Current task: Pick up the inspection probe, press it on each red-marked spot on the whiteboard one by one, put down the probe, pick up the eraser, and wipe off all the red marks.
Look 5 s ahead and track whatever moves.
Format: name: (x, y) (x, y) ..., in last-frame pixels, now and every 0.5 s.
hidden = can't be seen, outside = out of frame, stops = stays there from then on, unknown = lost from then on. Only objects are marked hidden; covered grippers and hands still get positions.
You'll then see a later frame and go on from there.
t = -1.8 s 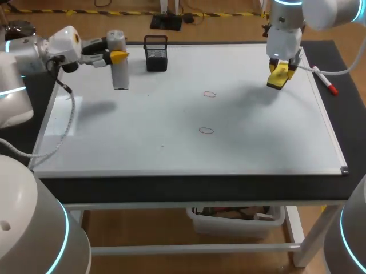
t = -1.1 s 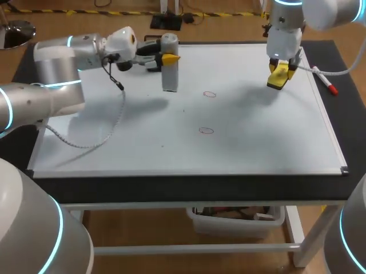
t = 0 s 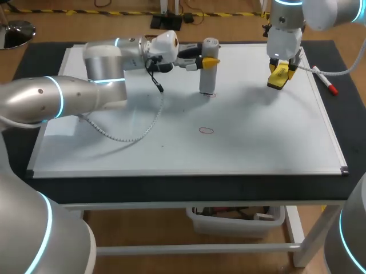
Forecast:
grey inspection probe: (209, 66) (212, 68) (212, 70) (211, 69) (210, 68) (195, 60) (158, 59) (133, 61) (110, 64) (105, 66) (106, 66)
yellow whiteboard eraser: (279, 76) (279, 76) (279, 76) (279, 76) (279, 76) (279, 76) (279, 76) (279, 76) (279, 76) (261, 79) (231, 85)
robot's left gripper: (215, 52) (219, 55) (218, 58) (217, 58) (217, 57) (201, 48) (163, 46) (132, 48) (112, 51) (108, 52) (108, 52)
robot's right gripper: (283, 74) (283, 74) (283, 74) (283, 74) (283, 74) (283, 74) (283, 74) (283, 74) (283, 74) (265, 76) (231, 83)

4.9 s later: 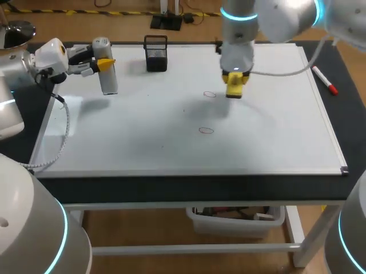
grey inspection probe: (106, 66) (106, 66) (106, 66) (106, 66) (106, 66) (106, 66) (106, 66) (106, 66) (106, 66) (111, 73) (117, 81)
yellow whiteboard eraser: (235, 84) (216, 89) (206, 91) (205, 92) (208, 94) (218, 92) (228, 90) (245, 85) (267, 77) stops
robot's left gripper: (108, 52) (108, 52) (108, 52) (108, 52) (108, 52) (108, 52) (108, 52) (108, 52) (108, 52) (108, 52) (113, 58)
robot's right gripper: (237, 81) (215, 86) (206, 89) (205, 90) (208, 92) (220, 91) (228, 90) (250, 79) (269, 74) stops

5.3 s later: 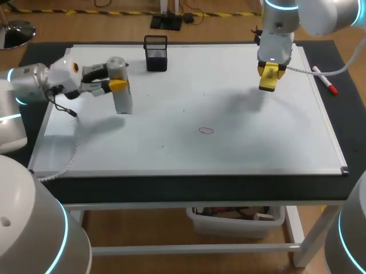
grey inspection probe: (120, 85) (146, 95) (172, 106) (188, 107) (202, 106) (206, 105) (207, 105) (208, 103) (206, 100) (203, 97) (177, 92)
robot's left gripper: (123, 72) (150, 83) (178, 95) (194, 94) (209, 95) (215, 92) (216, 93) (215, 93) (214, 93) (213, 91) (186, 78)

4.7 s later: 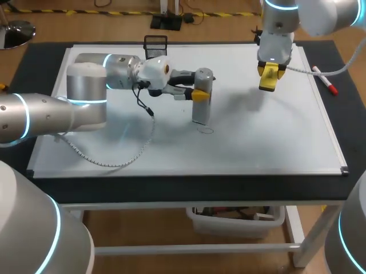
grey inspection probe: (202, 96) (160, 89) (125, 83) (109, 83) stops
yellow whiteboard eraser: (269, 77) (269, 77) (269, 77) (269, 77) (255, 82) (231, 96) (206, 110) (199, 120) (195, 127) (199, 129) (207, 128)
robot's left gripper: (208, 85) (167, 75) (127, 71) (110, 70) stops
robot's right gripper: (271, 75) (271, 75) (271, 75) (271, 75) (258, 79) (232, 94) (207, 107) (199, 118) (194, 124) (199, 127) (208, 125)

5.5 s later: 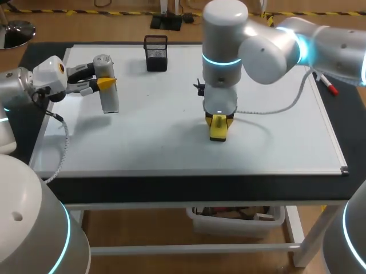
yellow whiteboard eraser: (219, 126) (224, 112) (226, 105) (225, 96) (223, 77) (216, 65) (211, 62) (204, 61) (200, 63) stops
robot's right gripper: (220, 124) (225, 111) (227, 106) (227, 94) (223, 74) (217, 65) (211, 60) (204, 60) (200, 62) (200, 62) (212, 52)

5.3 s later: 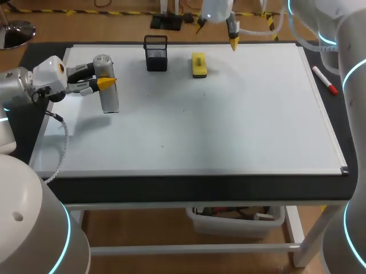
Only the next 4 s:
grey inspection probe: (106, 84) (106, 84) (106, 84) (106, 84) (118, 67) (133, 40) (143, 22) (149, 14) (151, 14)
robot's left gripper: (109, 71) (109, 71) (109, 71) (109, 71) (120, 57) (137, 26) (147, 4) outside outside
robot's right gripper: (216, 41) (231, 23) (243, 23) stops

